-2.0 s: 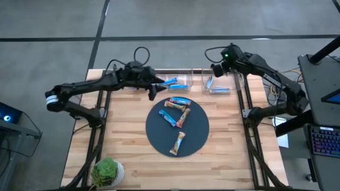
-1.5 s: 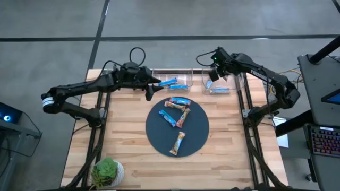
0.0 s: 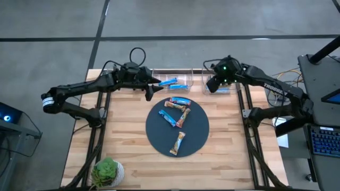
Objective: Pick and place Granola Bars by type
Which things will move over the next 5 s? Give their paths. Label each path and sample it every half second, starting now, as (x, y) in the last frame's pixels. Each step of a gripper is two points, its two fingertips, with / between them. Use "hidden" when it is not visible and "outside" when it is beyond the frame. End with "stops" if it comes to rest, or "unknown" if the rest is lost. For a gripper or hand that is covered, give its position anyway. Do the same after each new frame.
robot's left gripper: (161, 82)/(163, 88) (160, 83)/(162, 88) (159, 82)/(161, 88) (159, 82)/(161, 88) (155, 85)/(157, 91) (153, 87)/(155, 92) (147, 94)/(147, 97) (140, 101)/(140, 105) stops
robot's right gripper: (208, 81)/(213, 78) (197, 94)/(200, 89) (193, 106)/(195, 100) (191, 115)/(192, 109) (188, 124)/(187, 117) (180, 130)/(178, 122) (181, 133)/(180, 126) (182, 135)/(181, 128) (182, 137)/(180, 130) (183, 139)/(180, 132) (184, 140)/(180, 133)

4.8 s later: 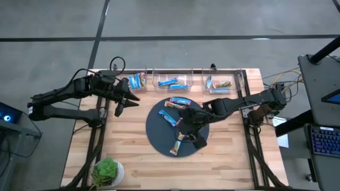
robot's right gripper: (183, 140)/(180, 133) (184, 141)/(179, 134) (183, 143)/(178, 138) (183, 144)/(178, 139) (183, 142)/(178, 138) (182, 141)/(178, 136) (182, 140)/(177, 136) (184, 140)/(179, 136) (183, 139)/(181, 137) stops

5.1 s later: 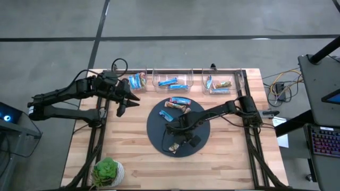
gold granola bar: (178, 143) (176, 139) (175, 121) (185, 100) (195, 80) (206, 74) (214, 70) (217, 72) (219, 77) (219, 80) (220, 81)
robot's right gripper: (183, 138)/(182, 137) (182, 135)/(180, 133) (183, 119)/(182, 117) (188, 101)/(188, 99) (199, 84)/(199, 82) (211, 79)/(211, 77) (217, 77)/(219, 76) (218, 81)/(220, 80) (218, 85)/(220, 84) (217, 87)/(220, 86) (215, 85)/(220, 84)

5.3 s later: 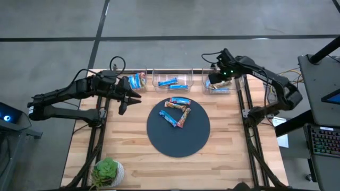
robot's right gripper: (215, 81)/(219, 80) (214, 83)/(214, 83) (210, 87)/(210, 87) (208, 93)/(208, 93) (206, 98)/(206, 98) (205, 98)/(205, 98) (204, 97)/(204, 97) (204, 97)/(204, 97) (203, 95)/(203, 95) (204, 93)/(204, 93) (198, 97)/(198, 97)

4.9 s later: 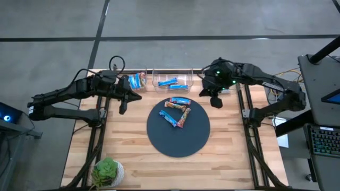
robot's left gripper: (142, 98)/(142, 98) (142, 97)/(142, 97) (142, 97)/(142, 97) (142, 97)/(142, 97) (141, 96)/(141, 96) (141, 96)/(141, 96) (141, 96)/(141, 96) (141, 95)/(141, 95) (141, 95)/(141, 95) (144, 95)/(144, 95) (151, 93)/(151, 93)
robot's right gripper: (200, 95)/(200, 95) (196, 99)/(196, 99) (196, 96)/(196, 96) (194, 96)/(194, 96) (192, 101)/(192, 101) (191, 106)/(191, 106) (190, 110)/(190, 110) (189, 111)/(189, 111) (189, 111)/(189, 111) (187, 108)/(187, 108) (190, 103)/(190, 103)

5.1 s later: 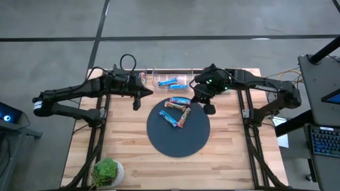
robot's right gripper: (191, 102)/(191, 102) (194, 101)/(194, 101) (193, 102)/(193, 102) (192, 99)/(192, 99) (186, 107)/(186, 102) (180, 107)/(180, 101) (178, 106)/(179, 100) (178, 109)/(178, 104) (177, 110)/(178, 105) stops

